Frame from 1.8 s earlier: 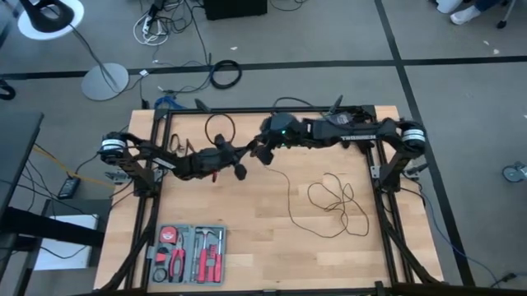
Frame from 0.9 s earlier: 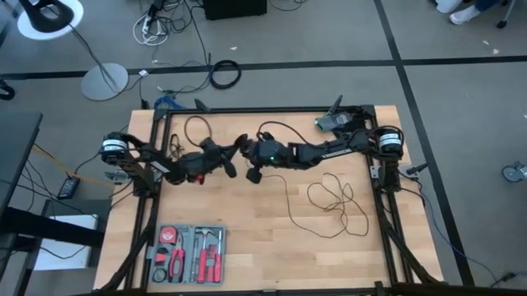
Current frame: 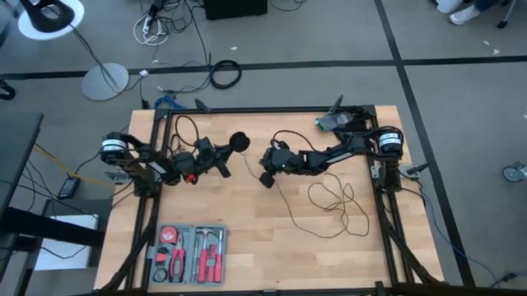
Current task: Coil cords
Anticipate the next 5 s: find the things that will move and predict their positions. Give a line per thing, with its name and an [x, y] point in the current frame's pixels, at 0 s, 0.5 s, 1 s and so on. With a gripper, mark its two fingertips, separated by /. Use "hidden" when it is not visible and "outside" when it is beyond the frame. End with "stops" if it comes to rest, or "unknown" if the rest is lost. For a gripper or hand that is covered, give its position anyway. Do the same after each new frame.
black spool: [240, 142] [240, 142] [240, 143] [240, 143] [242, 146] [244, 149] [249, 152] [254, 148] [252, 145] [248, 149] [244, 154]
robot's left gripper: [236, 144]/[236, 144] [236, 145]/[236, 145] [236, 145]/[236, 145] [236, 146]/[236, 146] [240, 147]/[240, 147] [239, 149]/[239, 150] [245, 154]/[245, 154] [252, 146]/[252, 146] [250, 145]/[250, 145] [248, 152]/[248, 153] [243, 156]/[243, 156]
robot's right gripper: [259, 164]/[260, 162] [255, 163]/[256, 160] [252, 173]/[254, 168] [247, 168]/[250, 160] [246, 164]/[247, 162] [264, 152]/[264, 152] [269, 135]/[269, 135] [250, 149]/[250, 149] [251, 158]/[251, 158] [258, 159]/[259, 159] [265, 169]/[267, 165]

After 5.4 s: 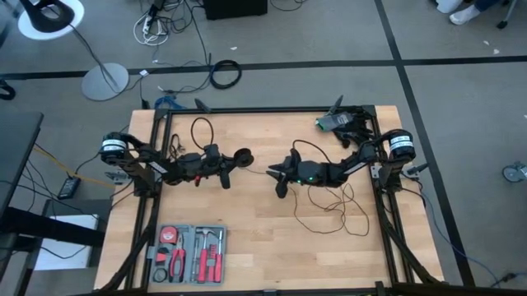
black spool: [243, 158] [244, 159] [245, 164] [245, 164] [245, 164] [246, 163] [247, 162] [249, 162] [250, 164] [252, 166] [253, 168]
robot's left gripper: [243, 160]/[243, 160] [243, 161]/[243, 161] [244, 167]/[244, 167] [245, 167]/[245, 167] [245, 167]/[245, 167] [246, 166]/[246, 166] [245, 162]/[245, 163] [245, 163]/[245, 163] [246, 161]/[246, 163] [249, 164]/[249, 167] [249, 169]/[249, 170]
robot's right gripper: [267, 171]/[269, 167] [261, 163]/[263, 159] [256, 164]/[256, 159] [252, 164]/[252, 161] [253, 167]/[253, 163] [252, 164]/[252, 161] [253, 165]/[253, 165] [255, 167]/[255, 167] [255, 169]/[255, 169] [254, 173]/[254, 173] [255, 174]/[255, 174]

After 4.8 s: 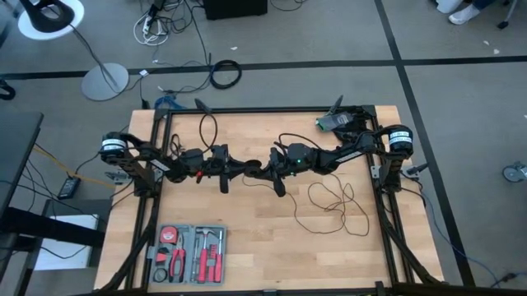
black spool: [253, 168] [253, 169] [248, 163] [245, 160] stops
robot's left gripper: [249, 167]/[249, 170] [249, 169]/[249, 169] [242, 161]/[242, 161] [239, 159]/[239, 159] stops
robot's right gripper: [255, 174]/[255, 174] [255, 174]/[255, 173] [261, 173]/[262, 169] [284, 166]/[285, 164] [291, 164]/[292, 163] [274, 164]/[276, 162] [257, 172]/[259, 168] [258, 173]/[259, 169] [258, 173]/[259, 169] [258, 174]/[259, 170] [255, 183]/[256, 178]

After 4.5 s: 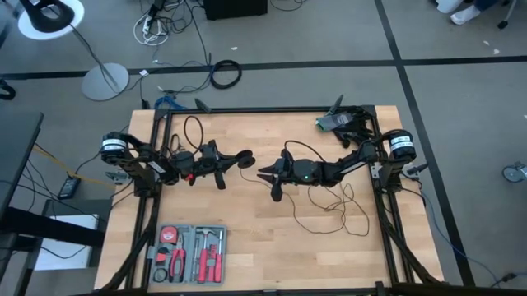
robot's right gripper: [258, 174]/[259, 170] [255, 183]/[256, 178] [257, 183]/[258, 178] [257, 179]/[257, 179] [252, 178]/[252, 178] [259, 173]/[259, 173] [255, 149]/[255, 149] [247, 160]/[247, 160] [255, 167]/[255, 167] [272, 157]/[272, 157] [257, 152]/[257, 152]

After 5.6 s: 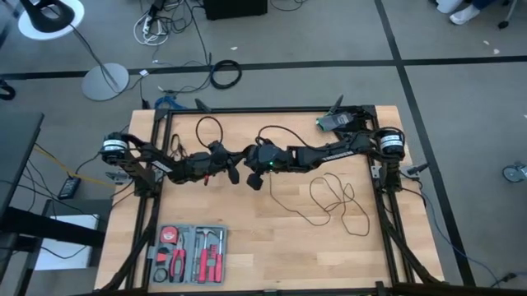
black spool: [251, 155] [245, 153] [238, 157] [240, 158] [240, 159] [241, 163] [245, 166] [245, 164] [243, 160] stops
robot's left gripper: [246, 153]/[246, 153] [239, 153]/[239, 153] [233, 157]/[233, 157] [236, 158]/[236, 158] [236, 159]/[236, 159] [236, 160]/[236, 160] [239, 166]/[239, 166] [241, 160]/[241, 160] [239, 158]/[239, 158] [236, 159]/[236, 159] [234, 161]/[234, 161]
robot's right gripper: [245, 164]/[245, 164] [255, 170]/[256, 169] [259, 171]/[260, 170] [262, 176]/[263, 174] [262, 176]/[263, 173] [263, 174]/[263, 173] [264, 158]/[264, 158] [244, 157]/[244, 157] [239, 171]/[239, 170] [247, 174]/[248, 172] [254, 175]/[254, 174]

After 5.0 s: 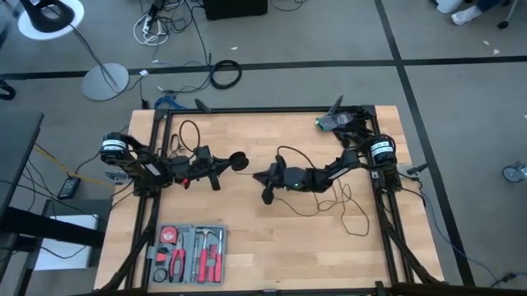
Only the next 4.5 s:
black spool: [239, 161] [239, 161] [239, 161] [240, 163] [247, 162] [252, 155] stops
robot's left gripper: [234, 161]/[234, 161] [234, 161]/[234, 161] [234, 161]/[234, 161] [235, 164]/[235, 164] [242, 162]/[242, 162] [249, 156]/[249, 156] stops
robot's right gripper: [254, 175]/[254, 174] [254, 178]/[256, 174] [255, 177]/[256, 174] [258, 163]/[258, 163] [251, 156]/[251, 156] [246, 155]/[246, 155] [253, 166]/[254, 164] [267, 176]/[268, 174] stops

